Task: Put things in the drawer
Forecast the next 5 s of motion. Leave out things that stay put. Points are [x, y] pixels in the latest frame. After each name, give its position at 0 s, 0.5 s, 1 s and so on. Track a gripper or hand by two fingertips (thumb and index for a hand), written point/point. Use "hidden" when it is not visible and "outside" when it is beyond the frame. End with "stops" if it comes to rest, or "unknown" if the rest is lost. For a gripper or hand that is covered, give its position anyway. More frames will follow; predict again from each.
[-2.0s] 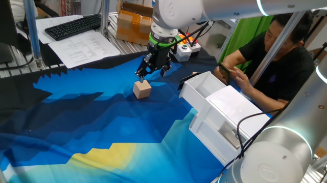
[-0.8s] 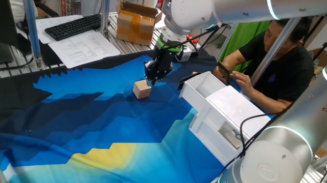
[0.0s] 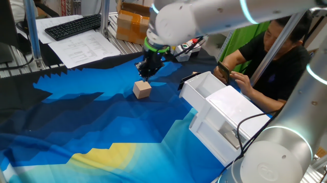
wooden cube: [142, 89] [142, 89] [142, 89] [142, 89] [143, 89] [144, 82] [149, 68] [162, 63] [170, 58] [124, 40] [77, 23]
hand of man in black on the left: [223, 77]/[226, 83] [223, 77]/[226, 83] [223, 77]/[226, 83] [223, 77]/[226, 83] [223, 77]/[226, 83] [225, 78]/[226, 83] [223, 73]/[219, 77] [183, 45]/[179, 47] [166, 57]/[159, 56] [180, 60]/[174, 60] [194, 63]/[190, 65]
hand of man in black on the right: [236, 79]/[230, 74] [236, 78]/[230, 74] [236, 78]/[230, 75] [236, 78]/[230, 75] [236, 78]/[230, 75] [237, 79]/[231, 78] [237, 81]/[230, 85] [235, 85]/[225, 81] [236, 85]/[226, 83] [236, 84]/[225, 83] [237, 82]/[225, 82]
gripper: [143, 80]/[143, 80] [138, 82]/[143, 81] [136, 82]/[150, 78] [134, 87]/[152, 82] [136, 87]/[150, 83] [135, 81]/[146, 79] [142, 66]/[152, 64] [159, 59]/[169, 57] [169, 56]/[179, 53] [168, 57]/[179, 54] [170, 58]/[176, 55]

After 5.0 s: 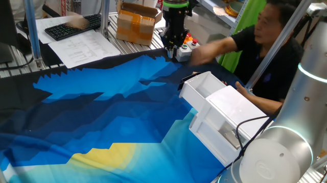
wooden cube: [77, 23] hidden hidden [71, 35] [109, 70] [115, 74] stops
hand of man in black on the left: [194, 63]/[190, 65] [213, 66]/[208, 70] [210, 68]/[205, 71] [209, 68]/[204, 71] [209, 68]/[204, 71] [209, 68]/[204, 71] [211, 67]/[206, 71] [222, 70]/[217, 74] [227, 73]/[222, 76] [222, 70]/[216, 73] [223, 72]/[218, 76]
hand of man in black on the right: [237, 82]/[225, 82] [237, 81]/[225, 83] [237, 81]/[225, 83] [237, 80]/[224, 82] [237, 80]/[224, 82] [237, 79]/[224, 82] [239, 78]/[226, 84] [242, 77]/[223, 78] [242, 76]/[222, 77] stops
hand of person in white: outside outside outside [51, 7]/[49, 14] [48, 2]/[45, 6] outside outside outside outside outside outside
gripper: [170, 58]/[176, 55] [173, 56]/[173, 56] [172, 56]/[172, 56] [172, 56]/[172, 56] [172, 56]/[172, 56] [168, 57]/[172, 57] [148, 57]/[156, 56] [134, 59]/[142, 58] [126, 59]/[138, 58] stops

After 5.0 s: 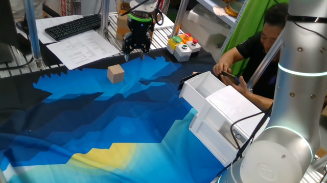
wooden cube: [115, 74] [118, 77] [128, 90] stops
hand of person in white: outside [61, 14]/[67, 17] [99, 46]/[105, 52] [62, 12]/[68, 13] outside [61, 5]/[66, 2] [62, 7]/[68, 3] [64, 7]/[69, 3] [65, 6]/[70, 3] [64, 7]/[69, 4] [62, 8]/[67, 4]
gripper: [127, 60]/[140, 59] [126, 59]/[139, 58] [127, 60]/[140, 59] [127, 60]/[139, 58] [121, 64]/[137, 62] [120, 78]/[135, 74] [118, 83]/[133, 79] [119, 84]/[134, 79] [118, 84]/[135, 78] [119, 88]/[133, 81] [120, 92]/[133, 86]

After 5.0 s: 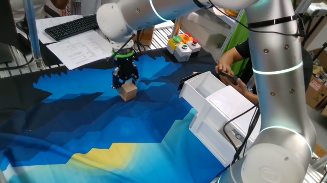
wooden cube: [128, 90] [131, 86] [136, 80] [150, 72] [165, 63] [165, 64] [164, 64] [181, 61] [199, 68] [202, 75] [201, 77]
hand of man in black on the left: [225, 72]/[218, 73] [224, 71]/[218, 74] [224, 71]/[219, 75] [226, 73]/[229, 76] [228, 74]/[238, 77] [227, 77]/[238, 82] [224, 73]/[228, 75] [222, 74]/[217, 76] [225, 76]/[221, 80] stops
hand of man in black on the right: [239, 79]/[220, 76] [238, 79]/[220, 76] [238, 80]/[220, 76] [236, 81]/[219, 77] [234, 83]/[219, 77] [234, 84]/[219, 78] [235, 83]/[219, 78] [239, 83]/[223, 79] [270, 105]/[263, 106] outside [260, 93]/[253, 100]
hand of person in white: [62, 8]/[67, 4] [65, 6]/[70, 3] [68, 4]/[73, 2] outside outside outside outside outside outside outside outside
gripper: [120, 92]/[133, 86] [124, 87]/[133, 83] [134, 76]/[144, 71] [155, 67]/[165, 61] [159, 63]/[168, 58] [158, 62]/[169, 60] [160, 62]/[172, 61] [184, 61]/[196, 58] [196, 69]/[206, 64] [196, 77]/[205, 70] [195, 79]/[204, 72]

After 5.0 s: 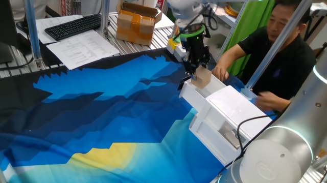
wooden cube: [201, 77] [201, 87] [202, 91] [202, 91] [202, 91] [202, 91] hidden hidden hidden hidden hidden
white drawer with black handle: [211, 100] [211, 100] [211, 100] [211, 100] [211, 100] [213, 102] [220, 108] [225, 113] [225, 113] [225, 113] [236, 125]
white plastic cabinet: [231, 125] [231, 125] [231, 125] [231, 125] [231, 125] [231, 125] [231, 125] [231, 125] [231, 125] [231, 125] [236, 132]
hand of man in black on the right: [260, 93]/[253, 100] [247, 91]/[243, 95] [242, 92]/[242, 95] [241, 92]/[244, 97] [237, 89]/[240, 93] [240, 88]/[241, 94] [250, 90]/[249, 100] [259, 92]/[254, 104] outside outside outside
gripper: [195, 79]/[204, 72] [194, 80]/[204, 73] [190, 77]/[204, 70] [176, 67]/[185, 64] [179, 75]/[179, 75] [189, 85]/[189, 85] [195, 91]/[195, 91] [194, 89]/[194, 89] [194, 89]/[194, 89] [196, 91]/[196, 91] [206, 101]/[206, 101]

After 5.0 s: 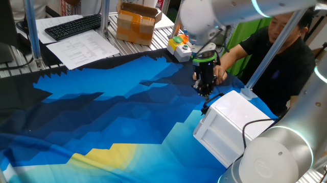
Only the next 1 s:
gripper: [206, 101]/[206, 101] [197, 93]/[197, 93] [187, 84]/[187, 84]

